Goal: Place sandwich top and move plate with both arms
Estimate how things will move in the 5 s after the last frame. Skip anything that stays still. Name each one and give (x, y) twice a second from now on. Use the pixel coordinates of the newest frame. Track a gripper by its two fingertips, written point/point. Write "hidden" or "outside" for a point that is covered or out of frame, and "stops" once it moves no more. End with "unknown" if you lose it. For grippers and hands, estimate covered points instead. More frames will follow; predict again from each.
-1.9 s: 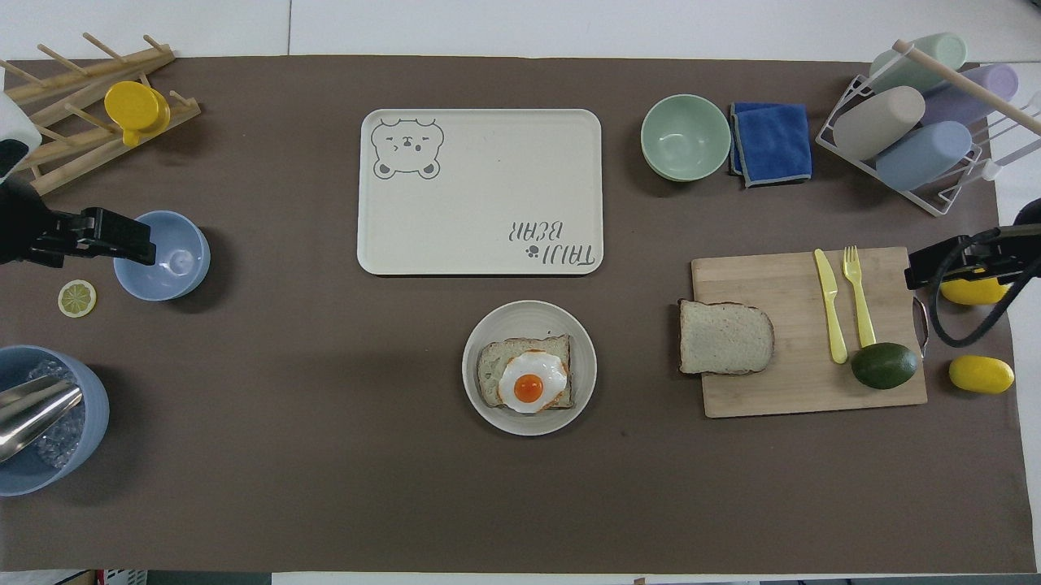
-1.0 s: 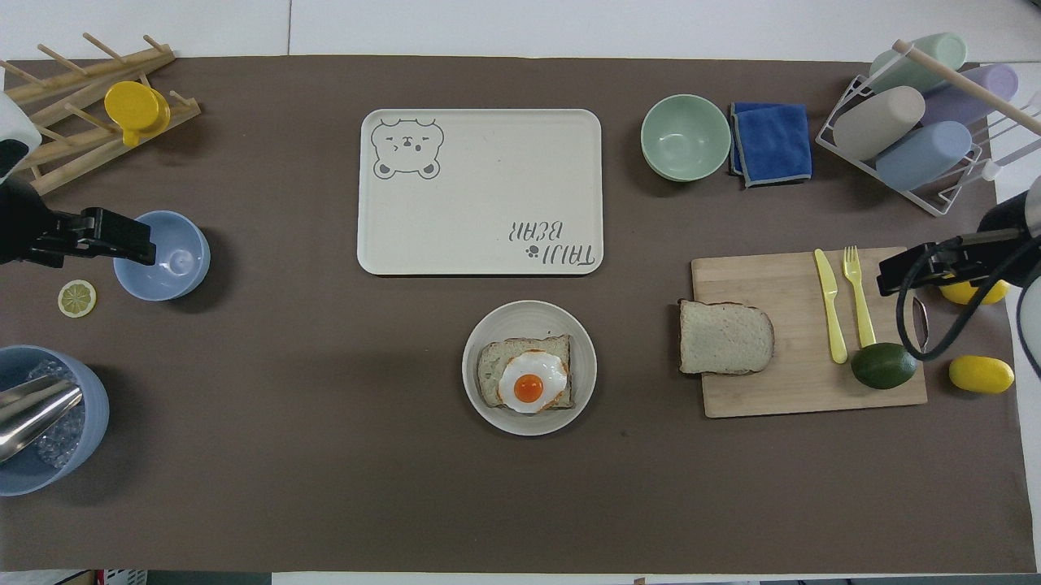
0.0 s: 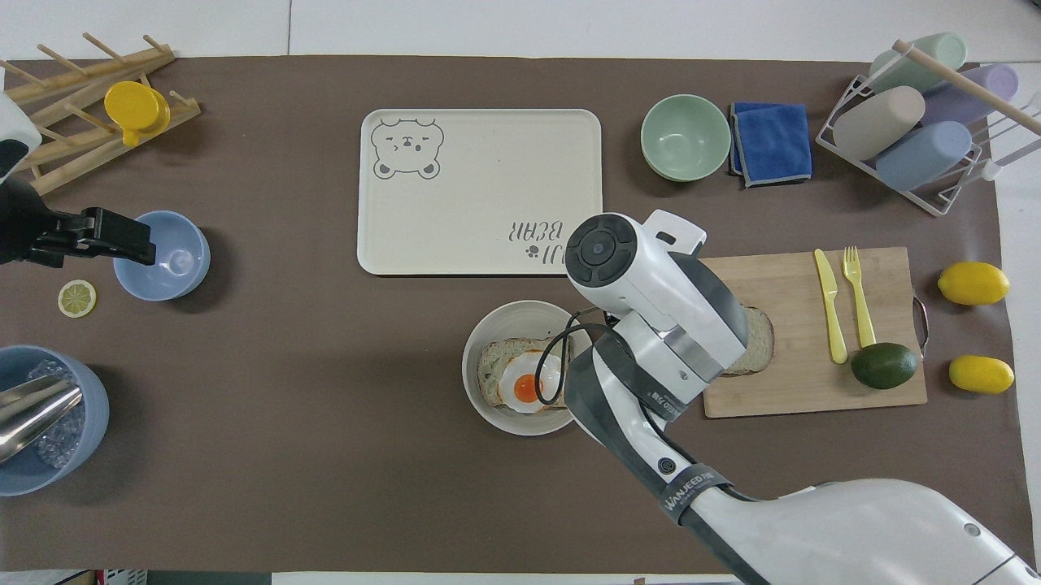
plain bread slice: (725, 338) (725, 338) (726, 338) (727, 332) (701, 323) (572, 345) (542, 366) (536, 366) (531, 357) stops
robot's left gripper: (144, 252)/(56, 256) (144, 252)/(56, 256) (144, 252)/(56, 256) (144, 252)/(56, 256) (144, 252)/(56, 256) (144, 252)/(56, 256) (143, 252)/(56, 256) (143, 252)/(55, 257) (144, 254)/(57, 258) (244, 310)/(166, 306) (390, 358)/(325, 359)
robot's right gripper: (702, 304)/(643, 319) (722, 315)/(666, 331) (721, 323)/(672, 337) (703, 328)/(691, 332) (642, 312)/(638, 314) (538, 343)/(533, 344) (520, 365)/(515, 366) (518, 359)/(495, 366) (560, 310)/(496, 325) (771, 236)/(687, 239) (928, 262)/(837, 268)

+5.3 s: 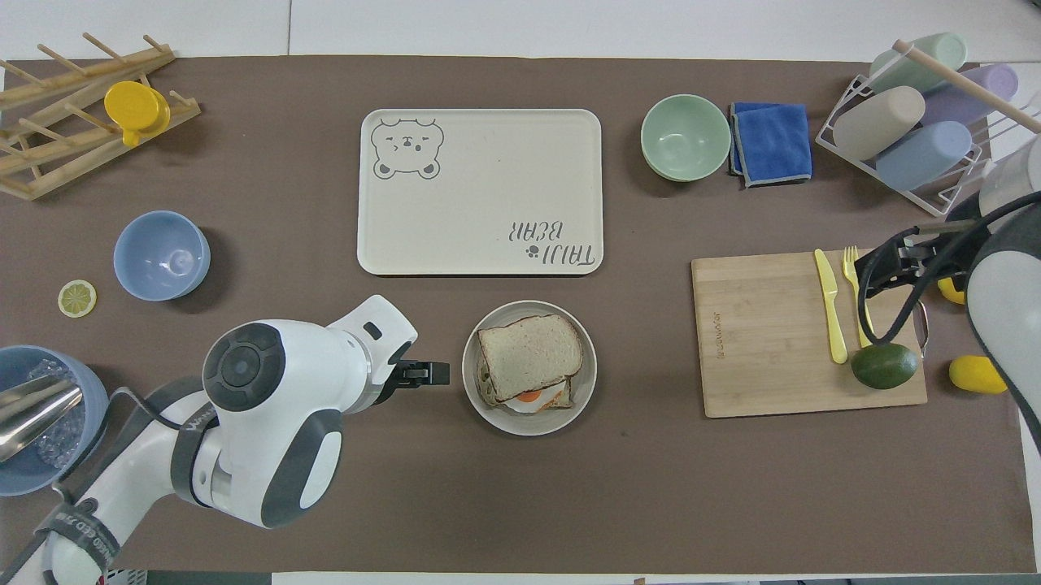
plain bread slice: (530, 356) (530, 356) (530, 356) (531, 356) (533, 353) (511, 307) (470, 214) (455, 168) (465, 170) (473, 174) (473, 174)
round white plate: (529, 367) (529, 367) (529, 367) (529, 368) (528, 368) (506, 326) (471, 235) (457, 188) (464, 190) stops
bread slice with fried egg: (525, 374) (525, 374) (525, 374) (526, 374) (525, 375) (502, 333) (466, 243) (453, 196) (461, 197) (468, 201) (468, 201)
robot's left gripper: (450, 370)/(393, 372) (476, 366)/(426, 370) (479, 371)/(438, 374) (470, 374)/(458, 375) (472, 373)/(470, 373) (436, 326)/(434, 326) (395, 233)/(393, 234) (393, 196)/(391, 197) (409, 193)/(407, 194) (412, 195)/(393, 200) (317, 170)/(261, 183)
robot's right gripper: (955, 292)/(868, 299) (962, 297)/(875, 302) (983, 275)/(893, 279) (983, 276)/(893, 280) (984, 275)/(895, 278) (979, 277)/(891, 281) (1000, 280)/(912, 281) stops

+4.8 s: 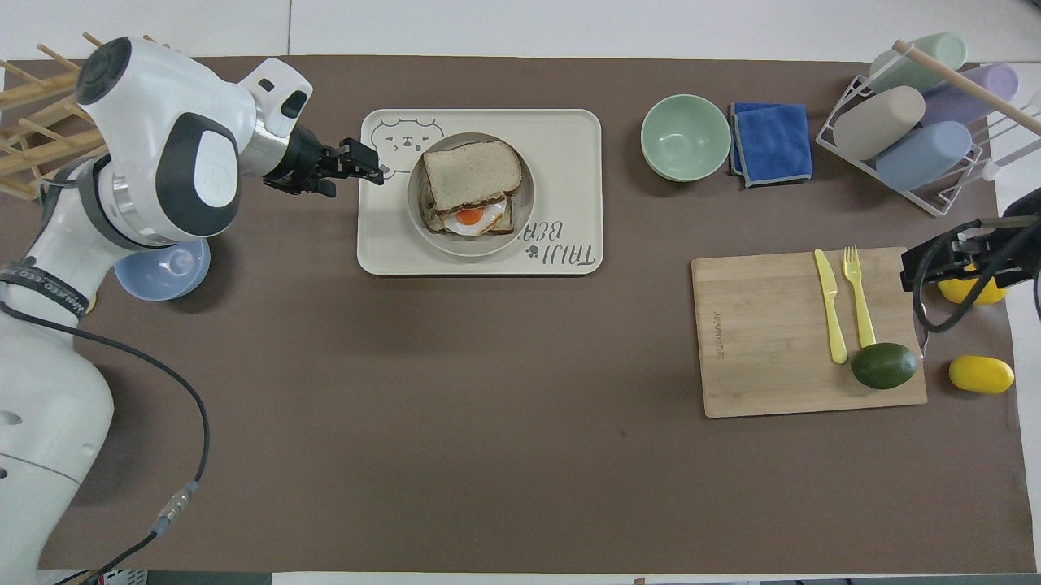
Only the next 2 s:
robot's left gripper: (376, 175)/(333, 187) (238, 187)/(175, 200) (125, 236)/(40, 247) (113, 245)/(23, 255) (128, 262)/(41, 271)

